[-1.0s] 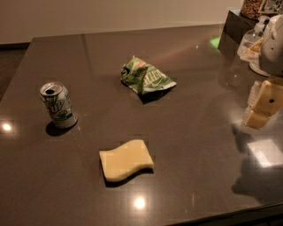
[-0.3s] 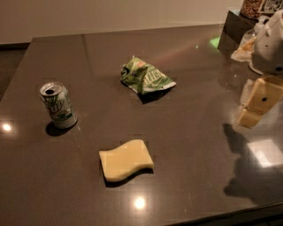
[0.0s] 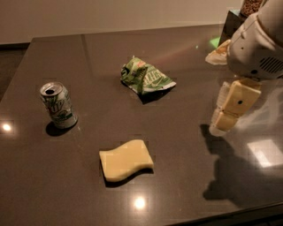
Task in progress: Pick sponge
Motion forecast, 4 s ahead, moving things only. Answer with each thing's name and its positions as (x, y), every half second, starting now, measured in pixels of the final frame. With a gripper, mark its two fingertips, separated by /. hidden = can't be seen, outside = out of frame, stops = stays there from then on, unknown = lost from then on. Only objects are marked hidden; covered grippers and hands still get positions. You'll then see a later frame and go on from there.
yellow sponge: (126, 161) (126, 161) (126, 161) (126, 161) (126, 161) (126, 161) (126, 163) (128, 156) (131, 143)
robot gripper: (216, 133)/(207, 60) (188, 149)/(175, 73) (172, 168)/(155, 90) (160, 182)/(139, 105) (149, 188)/(129, 116) (139, 194)/(119, 127) (130, 182)/(118, 144) (131, 172)/(122, 139) (133, 158)/(125, 125)

